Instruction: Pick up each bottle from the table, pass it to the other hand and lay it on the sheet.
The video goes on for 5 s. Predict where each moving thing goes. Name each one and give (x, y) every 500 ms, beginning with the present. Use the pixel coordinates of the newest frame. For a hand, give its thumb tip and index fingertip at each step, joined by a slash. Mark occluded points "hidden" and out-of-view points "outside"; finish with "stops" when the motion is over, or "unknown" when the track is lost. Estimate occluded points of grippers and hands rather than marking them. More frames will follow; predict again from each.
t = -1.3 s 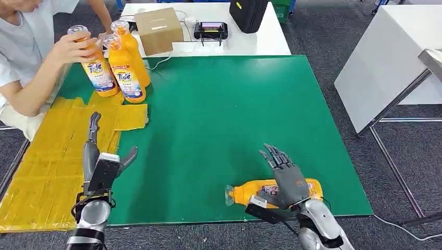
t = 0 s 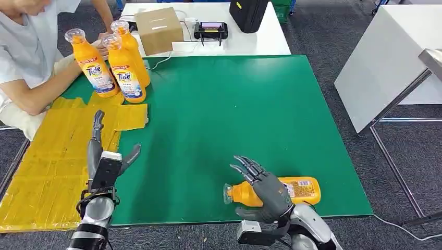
orange detergent bottle: (274, 191) (274, 191) (274, 191) (276, 189) (278, 186) (281, 183) (281, 182) (287, 182) (293, 182) (293, 181) (282, 178)
left robot hand: (139, 145)/(102, 111) (139, 144)/(102, 111) (140, 144)/(103, 110) (142, 144)/(106, 110) (144, 144)/(109, 110) (147, 145)/(112, 110) (147, 145)/(113, 110) (148, 144)/(114, 109) (148, 144)/(114, 110) (148, 146)/(115, 112) (148, 148)/(115, 113)
right robot hand: (237, 210)/(231, 166) (245, 210)/(238, 171) (253, 209)/(246, 176) (259, 207)/(255, 173) (265, 202)/(263, 166) (270, 198)/(272, 159) (272, 197)/(275, 158) (281, 196)/(283, 164) (288, 195)/(289, 168) (288, 195)/(290, 168) (280, 193)/(281, 164)
human hand on the right: (100, 36)/(110, 44) (100, 36)/(110, 44) (100, 36)/(110, 44) (101, 37)/(112, 45) (103, 39)/(113, 46) (105, 40)/(115, 47) (106, 41)/(116, 48) (108, 42)/(118, 48) (104, 42)/(114, 48) (99, 41)/(110, 48) (99, 39)/(110, 46)

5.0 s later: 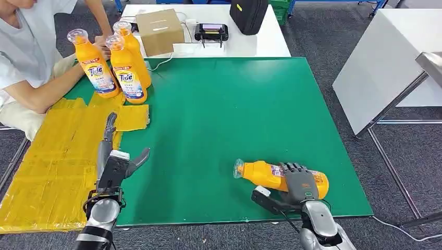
orange detergent bottle: (282, 178) (268, 144) (240, 136) (196, 154) (185, 157) (188, 159) (189, 160) (181, 153) (168, 142) (129, 130) (106, 142)
left robot hand: (148, 148)/(115, 113) (179, 168)/(160, 124) (191, 168)/(183, 116) (192, 169)/(187, 112) (196, 173)/(189, 112) (199, 177)/(194, 118) (199, 177)/(195, 133) (193, 167)/(184, 134) (183, 151)/(168, 122) (152, 138)/(146, 113) (133, 146)/(135, 126)
right robot hand: (280, 193)/(281, 164) (264, 161)/(276, 132) (228, 152)/(252, 135) (193, 175)/(208, 145) (186, 184)/(198, 151) (190, 186)/(202, 154) (190, 186)/(203, 155) (196, 181)/(213, 141) (205, 171)/(230, 119) (229, 167)/(266, 116) (240, 166)/(279, 117)

